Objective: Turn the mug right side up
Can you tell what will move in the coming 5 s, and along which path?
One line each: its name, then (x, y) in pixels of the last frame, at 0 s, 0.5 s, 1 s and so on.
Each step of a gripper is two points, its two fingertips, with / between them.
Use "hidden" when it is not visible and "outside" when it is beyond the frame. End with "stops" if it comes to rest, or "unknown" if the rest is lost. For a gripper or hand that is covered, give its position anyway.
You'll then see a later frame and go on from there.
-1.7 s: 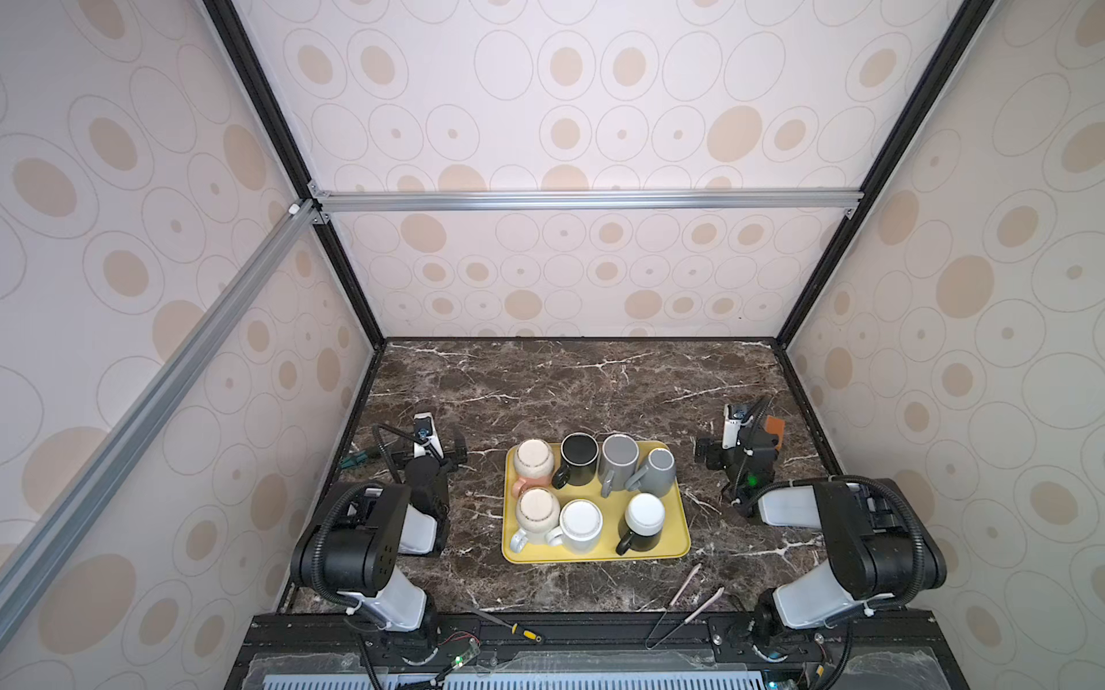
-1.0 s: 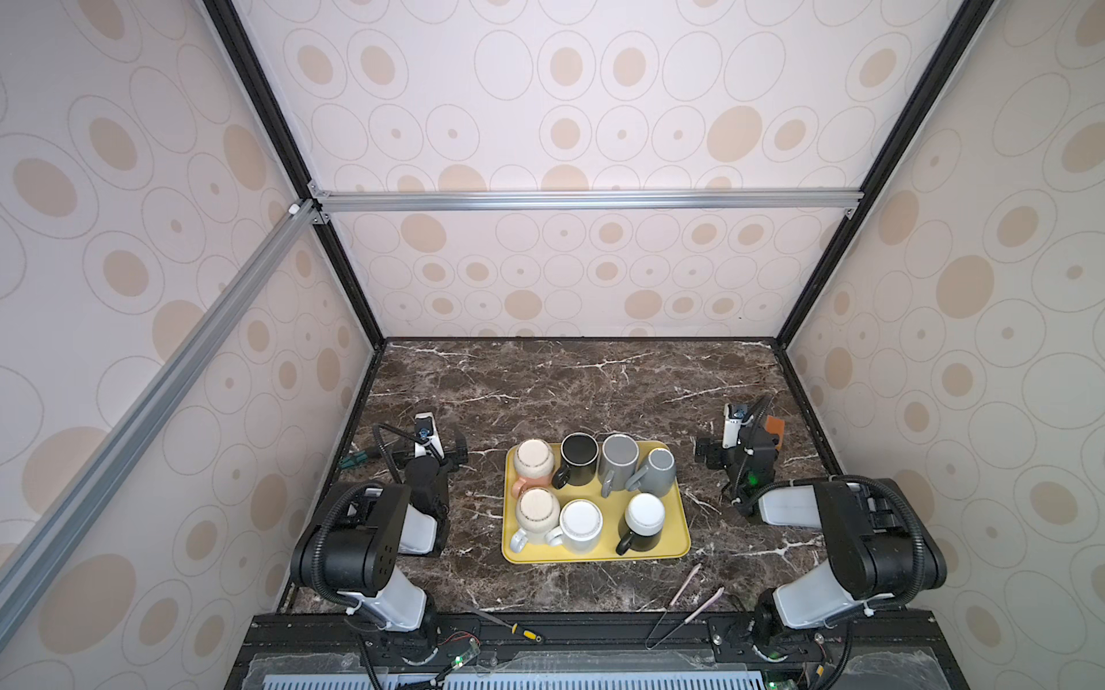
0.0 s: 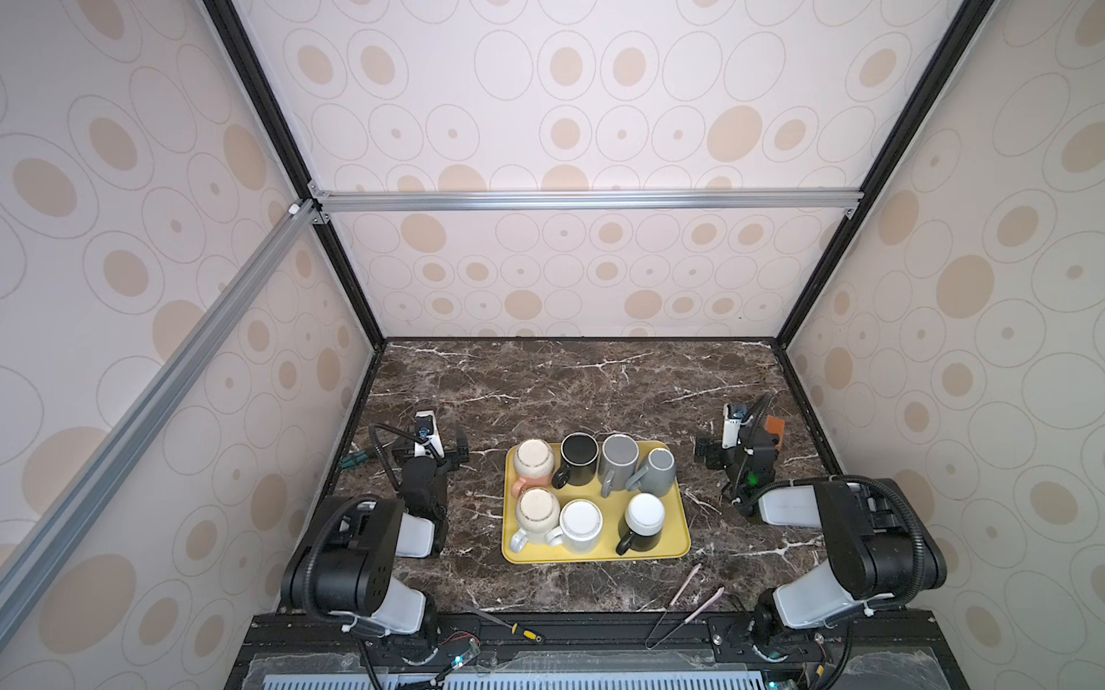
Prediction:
robot's left gripper: (409, 428)/(456, 423) (402, 398)/(450, 386) (447, 399)/(498, 397) (479, 479)/(516, 486) (496, 532)/(518, 541) (510, 527)/(532, 537) (506, 536)/(531, 543) (508, 536)/(534, 542) stops
robot's right gripper: (701, 429)/(742, 428) (726, 390)/(772, 397) (689, 407)/(735, 408) (678, 412)/(721, 412) (671, 416)/(711, 416) stops

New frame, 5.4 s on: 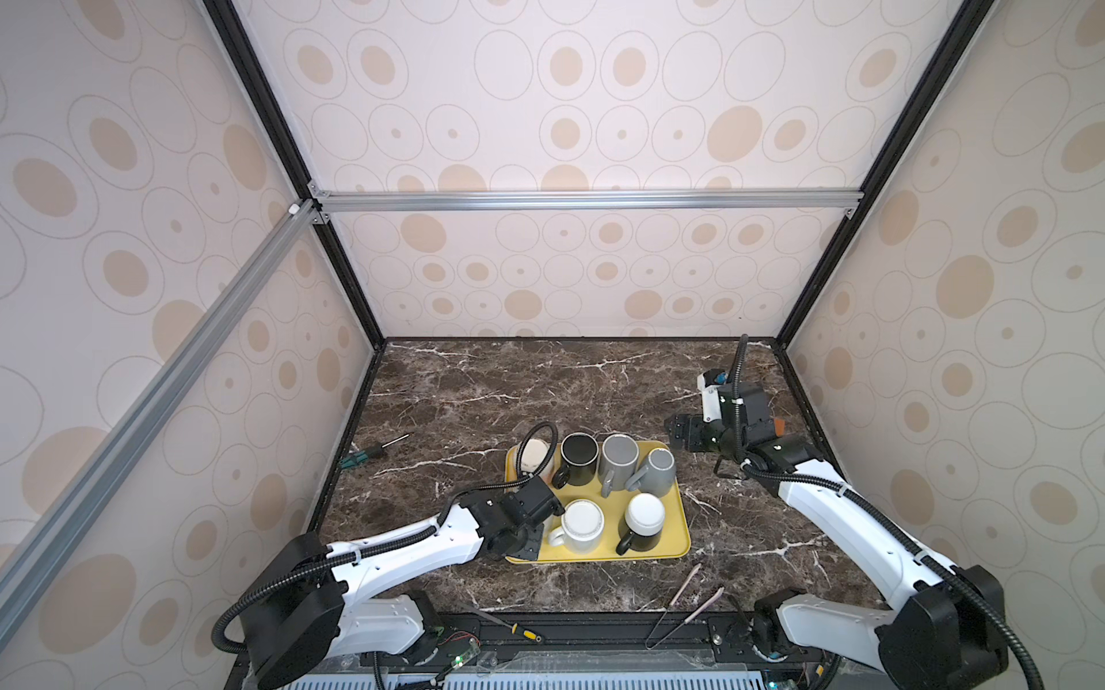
cream mug: (540, 511) (536, 503) (541, 476) (560, 413) (553, 360) (563, 349) (561, 344) (565, 349) (580, 350) (600, 344) (621, 339)
robot's left gripper: (517, 539)/(525, 541) (513, 540)/(521, 542) (520, 511)/(528, 513) (550, 450)/(558, 452) (553, 389)/(559, 389) (574, 383)/(576, 382) (578, 378)/(579, 378) (583, 382)/(583, 381) (592, 386)/(591, 385) (588, 390)/(592, 385) (519, 393)/(552, 383)
robot's right gripper: (666, 419)/(704, 418) (661, 421)/(697, 418) (653, 414)/(686, 410) (649, 398)/(667, 395) (643, 388)/(648, 388) (622, 382)/(624, 381) (600, 387)/(599, 385) (593, 386)/(592, 385) (594, 382)/(593, 382) (591, 385)/(592, 386) (622, 364)/(625, 365)

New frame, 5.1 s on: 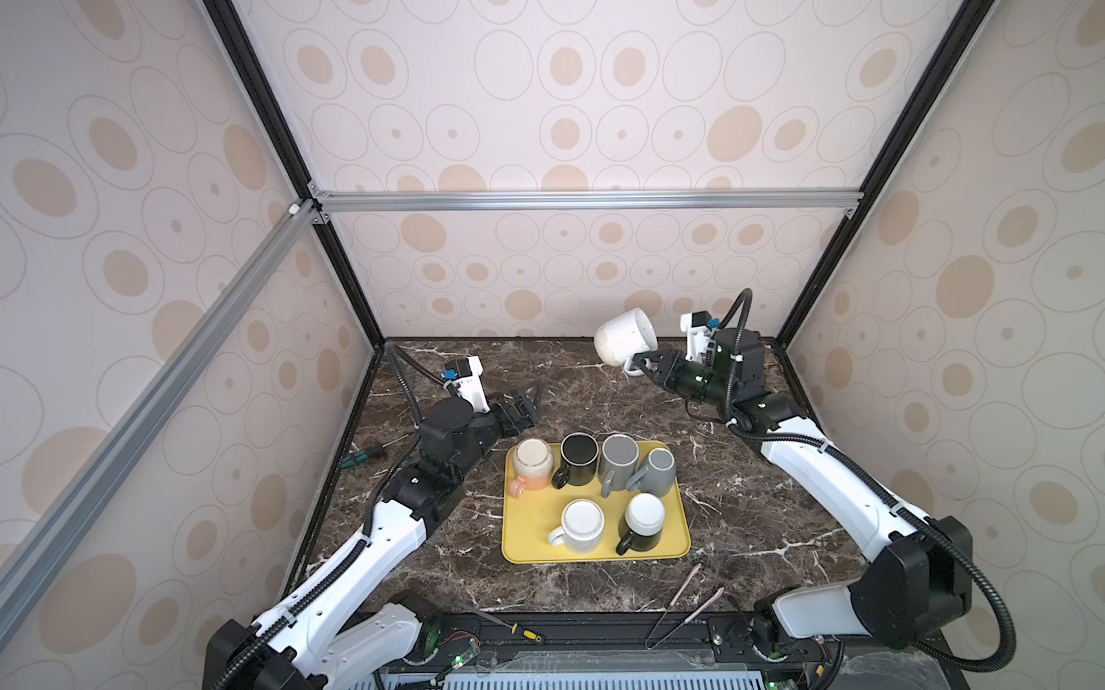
cream mug: (625, 338) (658, 353) (691, 367) (689, 375) (692, 384) (695, 392) (696, 396) (697, 400) (699, 400) (699, 400) hidden
robot's left gripper: (506, 394)/(543, 384) (496, 405)/(537, 401) (498, 413)/(537, 410) (502, 418)/(540, 415) (506, 421)/(543, 418) (507, 427)/(544, 424) (507, 428)/(544, 425) (505, 430)/(543, 426) (488, 432)/(529, 429) (471, 426)/(518, 431) (485, 444)/(523, 460)
robot's right gripper: (635, 356)/(638, 358) (664, 368)/(669, 369) (693, 375)/(698, 376) (692, 384)/(697, 384) (694, 395)/(700, 395) (701, 405)/(706, 405) (701, 409)/(707, 409) (701, 403)/(715, 404) (715, 386)/(736, 389) (657, 393)/(676, 390) (617, 418)/(634, 411)

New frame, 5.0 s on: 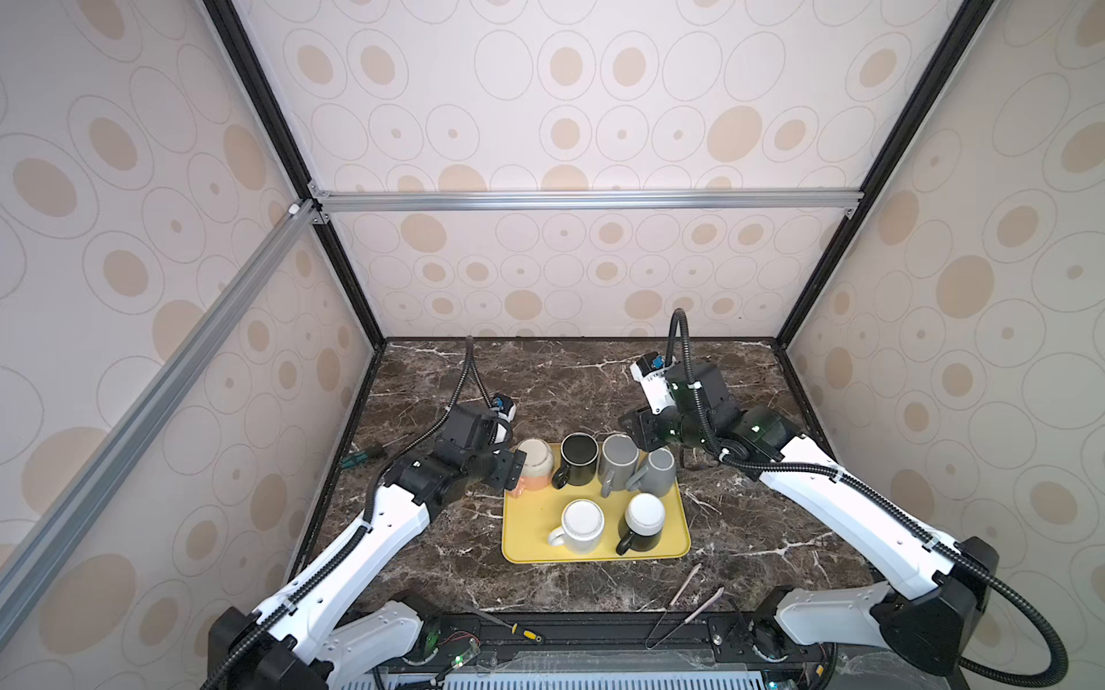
pink and cream mug: (532, 464) (532, 464) (532, 464) (532, 464) (532, 464) (532, 464) (532, 464) (532, 464) (530, 462) (529, 455) (537, 420)
robot's left gripper: (486, 444)/(523, 460) (505, 459)/(532, 474) (511, 476)/(533, 491) (511, 481)/(532, 495) (514, 481)/(533, 493) (515, 480)/(529, 489) (513, 483)/(524, 490) (512, 483)/(522, 489) (515, 484)/(522, 488) (506, 478)/(514, 483) (520, 442)/(529, 445)
robot's right gripper: (617, 418)/(634, 411) (613, 427)/(628, 421) (613, 428)/(627, 423) (615, 430)/(628, 425) (615, 430)/(628, 425) (615, 433)/(628, 428) (615, 433)/(628, 429) (614, 433)/(627, 429) (614, 434)/(627, 430) (612, 436)/(623, 432) (603, 422)/(613, 419)

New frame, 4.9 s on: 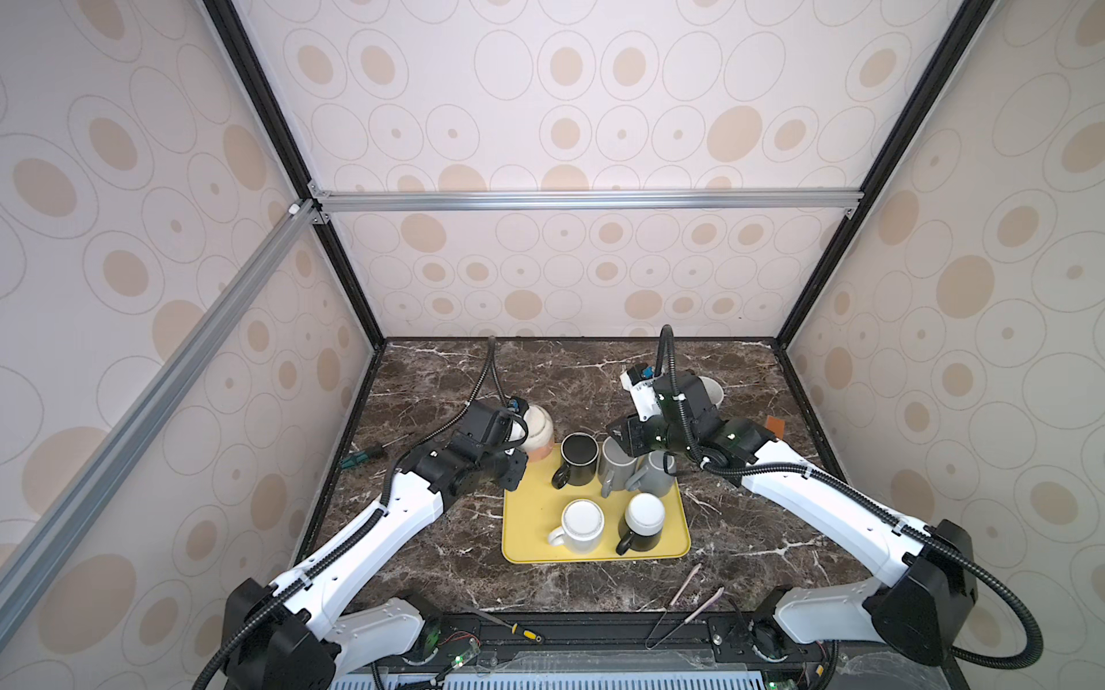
pink and cream mug: (532, 433) (558, 369) (552, 357) (546, 345) (543, 340) (544, 341) (544, 342) (542, 342) (549, 343) (572, 343) (605, 352)
robot's left gripper: (512, 456)/(520, 460) (549, 398)/(556, 400) (560, 383)/(563, 383) (561, 371)/(561, 372) (560, 370)/(560, 371) (560, 370)/(560, 371) (565, 375)/(565, 375) (564, 372)/(563, 372) (561, 375)/(565, 377) (502, 392)/(537, 381) (500, 403)/(541, 398)
robot's right gripper: (605, 425)/(616, 422) (616, 395)/(627, 391) (613, 386)/(618, 382) (600, 376)/(602, 373) (587, 378)/(588, 375) (574, 381)/(574, 378) (570, 375)/(570, 374) (568, 371)/(567, 370) (566, 369)/(567, 370) (585, 355)/(585, 357) (618, 362)/(621, 364)

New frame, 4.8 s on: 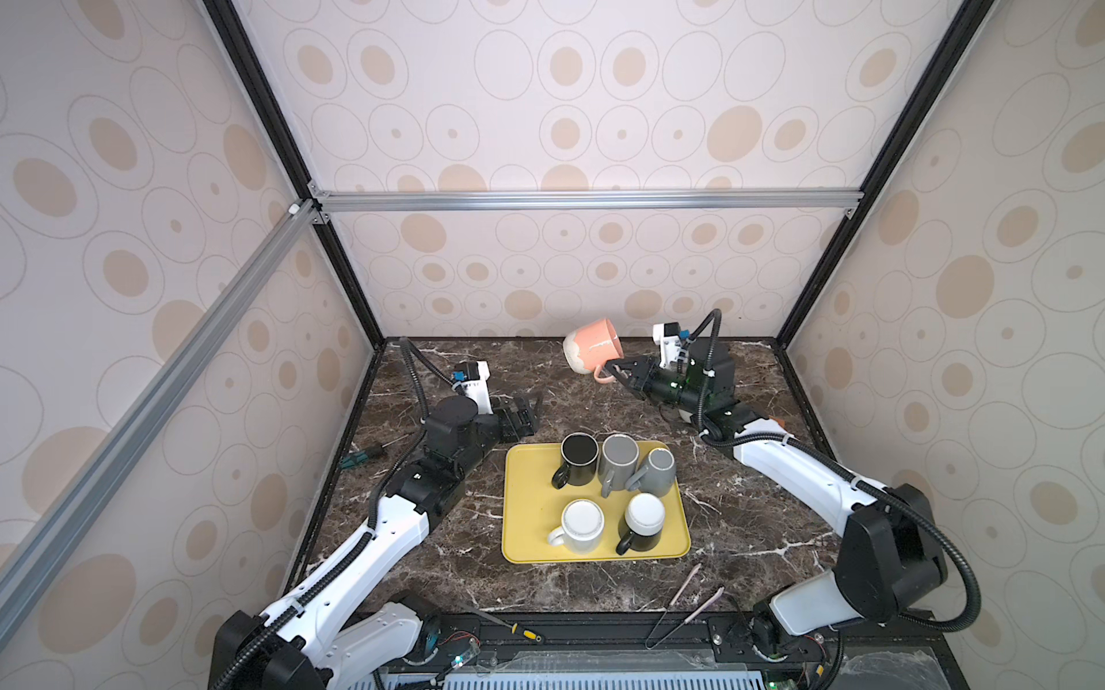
pink and cream mug: (594, 348) (622, 357) (649, 366) (654, 379) (657, 391) (659, 397) (661, 398) (661, 398) (661, 398) (661, 398) hidden
robot's left gripper: (499, 399)/(540, 393) (502, 410)/(542, 406) (504, 413)/(544, 410) (506, 416)/(545, 414) (505, 421)/(544, 418) (506, 423)/(544, 421) (507, 425)/(545, 423) (507, 428)/(545, 425) (507, 430)/(545, 428) (495, 430)/(536, 427) (478, 423)/(523, 423)
robot's right gripper: (607, 363)/(610, 365) (635, 363)/(640, 364) (655, 376)/(661, 376) (656, 391)/(662, 391) (657, 397)/(664, 397) (659, 405)/(665, 405) (661, 405)/(667, 405) (661, 405)/(667, 405) (657, 407)/(673, 407) (660, 391)/(679, 391) (622, 424)/(640, 415)

